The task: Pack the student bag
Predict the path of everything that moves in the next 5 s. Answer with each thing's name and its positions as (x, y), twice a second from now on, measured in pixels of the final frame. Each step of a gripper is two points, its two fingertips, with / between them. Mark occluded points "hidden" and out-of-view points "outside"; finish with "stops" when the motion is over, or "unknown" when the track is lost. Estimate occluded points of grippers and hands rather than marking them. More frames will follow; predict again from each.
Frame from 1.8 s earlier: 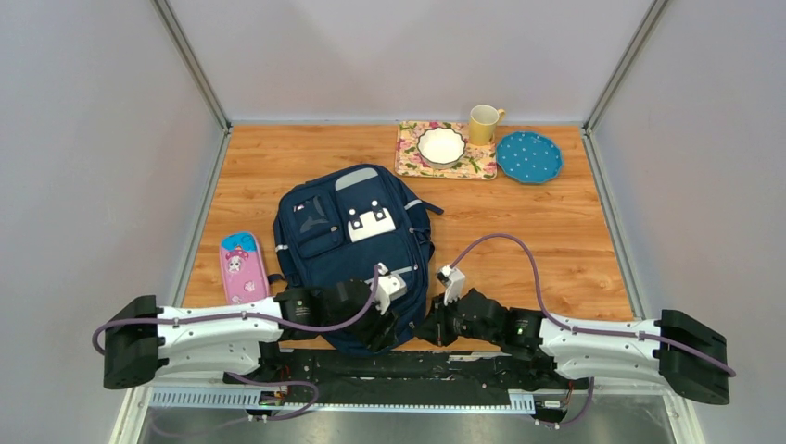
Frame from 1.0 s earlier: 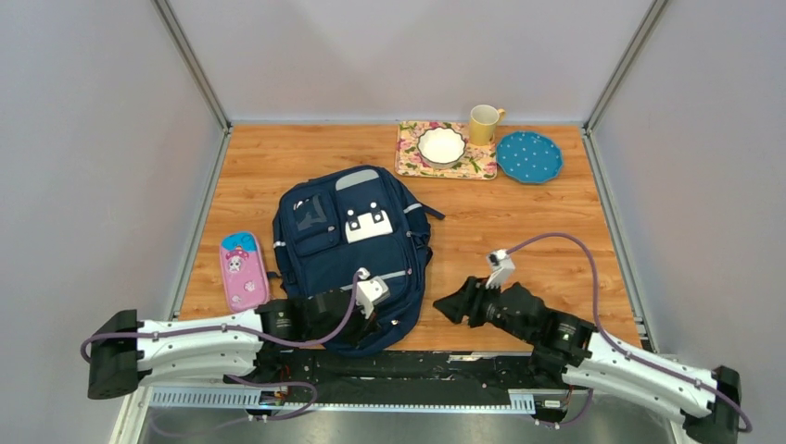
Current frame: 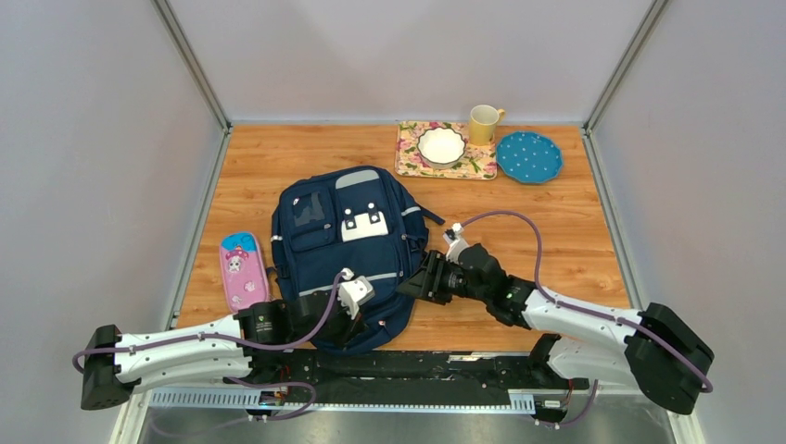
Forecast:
navy blue backpack: (350, 256) (350, 256) (350, 256) (355, 256) (359, 256) (359, 256) (359, 256) (360, 257) stops
robot's left gripper: (367, 326)/(367, 326) (367, 325)/(367, 325) (368, 326)/(368, 326) (377, 321)/(377, 321) (365, 323)/(365, 323) (365, 324)/(365, 324) (365, 324)/(365, 324) (366, 325)/(366, 325) (371, 326)/(371, 326) (373, 326)/(373, 326) (373, 282)/(386, 300)
robot's right gripper: (397, 288)/(407, 292) (405, 285)/(416, 288) (406, 284)/(406, 284) (414, 272)/(414, 272) (441, 268)/(463, 267) (417, 275)/(436, 277) (409, 270)/(422, 273) (415, 265)/(415, 265) (433, 259)/(444, 260) (410, 324)/(420, 322) (411, 317)/(424, 315)

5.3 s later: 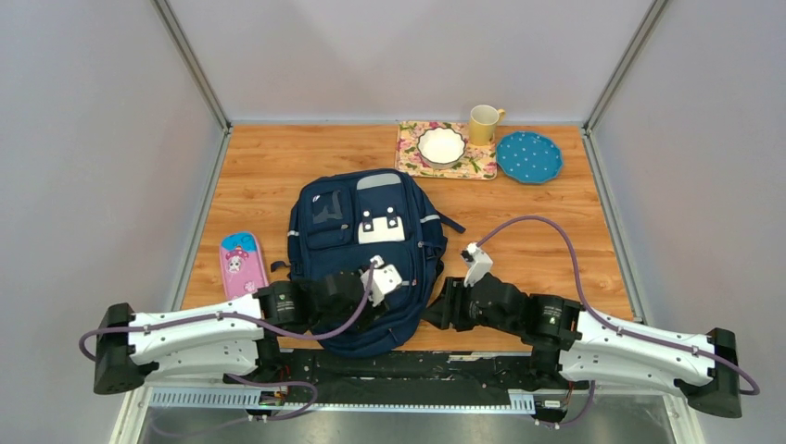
robot's left gripper: (371, 292)/(382, 311) (369, 291)/(378, 311) (373, 292)/(379, 306) (379, 289)/(379, 289) (373, 280)/(373, 280) (365, 272)/(365, 272) (363, 272)/(363, 272) (365, 277)/(365, 277) (365, 277)/(365, 277) (362, 280)/(362, 280) (364, 291)/(364, 291)
robot's right gripper: (422, 315)/(435, 314) (424, 314)/(437, 313) (423, 315)/(437, 314) (419, 321)/(432, 319) (415, 317)/(428, 314) (418, 310)/(430, 307) (400, 339)/(409, 332) (396, 334)/(407, 328) (395, 329)/(399, 326) (418, 317)/(418, 317) (434, 308)/(434, 308)

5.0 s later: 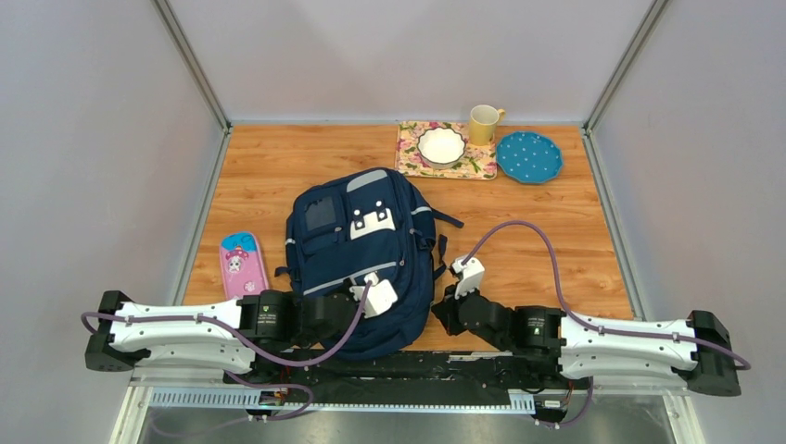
robot's left gripper: (364, 291)/(364, 291) (361, 298)/(361, 298) (353, 301)/(353, 301) (354, 296)/(355, 300) (374, 281)/(385, 304) (384, 273)/(402, 290) (390, 269)/(410, 281) (381, 281)/(401, 293) (394, 288)/(394, 288) (383, 293)/(383, 293) (375, 297)/(375, 297)
robot's right gripper: (434, 307)/(434, 307) (431, 310)/(431, 310) (430, 301)/(430, 301) (419, 309)/(419, 309) (418, 311)/(418, 311) (420, 311)/(420, 311) (423, 310)/(423, 310) (424, 309)/(424, 309) (424, 309)/(424, 309) (424, 308)/(424, 308) (426, 292)/(426, 292)

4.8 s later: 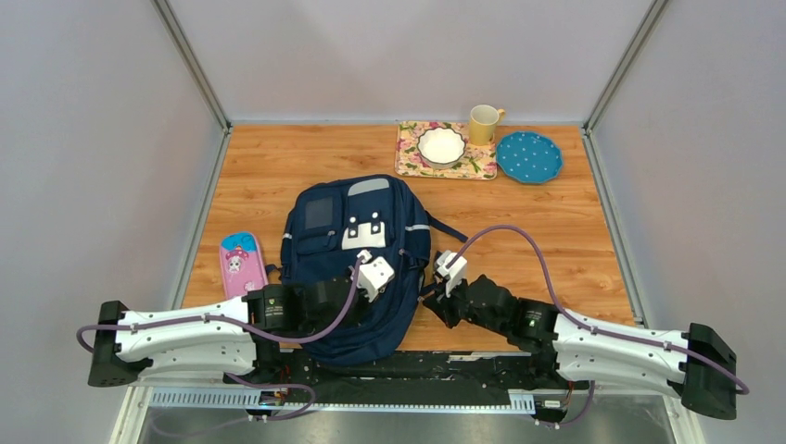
navy blue backpack: (355, 267) (355, 267) (355, 268) (356, 269) (356, 270) (365, 265) (404, 250) (409, 247) (413, 241) stops
robot's left gripper: (376, 296)/(376, 296) (374, 297)/(374, 297) (374, 297)/(374, 297) (373, 299)/(373, 299) (373, 302)/(373, 302) (359, 281)/(375, 305) (378, 263)/(399, 287) (405, 322)/(419, 345) (374, 295)/(395, 307) (411, 291)/(431, 306) (418, 283)/(439, 295)
robot's right gripper: (425, 300)/(425, 300) (428, 275)/(428, 275) (425, 273)/(433, 268) (430, 243)/(448, 242) (394, 234)/(410, 239) (414, 235)/(414, 235) (461, 250)/(461, 250) (460, 251)/(460, 251) (452, 264)/(452, 264) (442, 262)/(442, 262) (443, 263)/(443, 263)

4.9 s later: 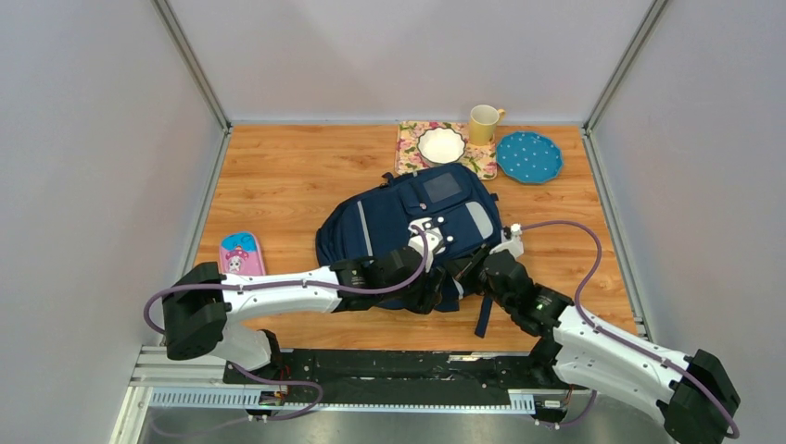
navy blue backpack: (410, 239) (411, 241) (411, 242) (411, 243) (409, 245) (386, 256) (370, 264) (369, 266) (368, 266) (367, 266) (367, 257)
robot's left gripper: (418, 284)/(439, 297) (417, 282)/(431, 289) (420, 284)/(420, 284) (411, 281)/(411, 281) (393, 297)/(393, 297) (406, 318)/(406, 318) (402, 320)/(402, 320) (402, 321)/(402, 321) (402, 321)/(402, 321) (402, 317)/(402, 317) (370, 326)/(370, 326)
robot's right gripper: (443, 263)/(443, 263) (442, 266)/(442, 266) (444, 268)/(444, 268) (446, 261)/(446, 261) (447, 262)/(447, 262) (434, 255)/(434, 255) (419, 247)/(432, 250) (427, 267)/(444, 273) (408, 281)/(421, 287) (412, 277)/(412, 277) (414, 253)/(414, 253)

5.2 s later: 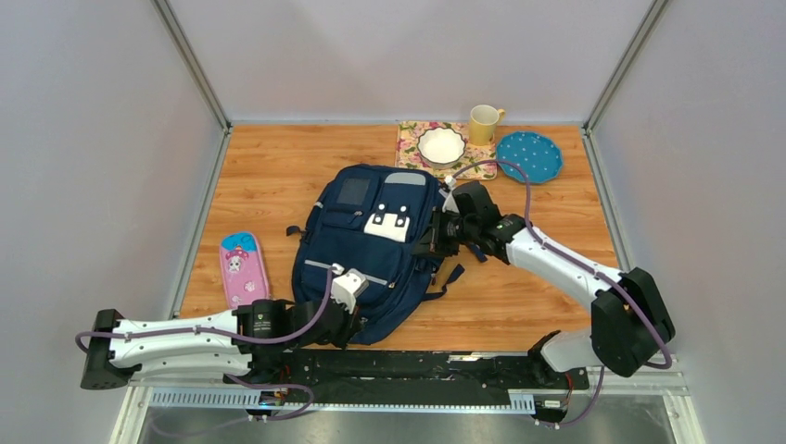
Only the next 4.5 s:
navy blue backpack: (367, 251) (372, 252) (383, 257) (386, 255) (389, 253) stops
robot's left gripper: (362, 326)/(362, 326) (380, 327)/(380, 327) (409, 321)/(409, 321) (407, 319)/(407, 319) (358, 317)/(358, 317) (334, 298)/(334, 298) (315, 284)/(328, 289) (292, 269)/(320, 274) (256, 260)/(283, 253) (222, 273)/(246, 258)
robot's right gripper: (413, 249)/(413, 249) (432, 247)/(454, 254) (411, 287)/(428, 297) (419, 289)/(420, 289) (427, 275)/(427, 275) (428, 270)/(428, 270) (429, 269)/(429, 269) (441, 244)/(463, 249) (430, 248)/(452, 251) (424, 254)/(444, 255)

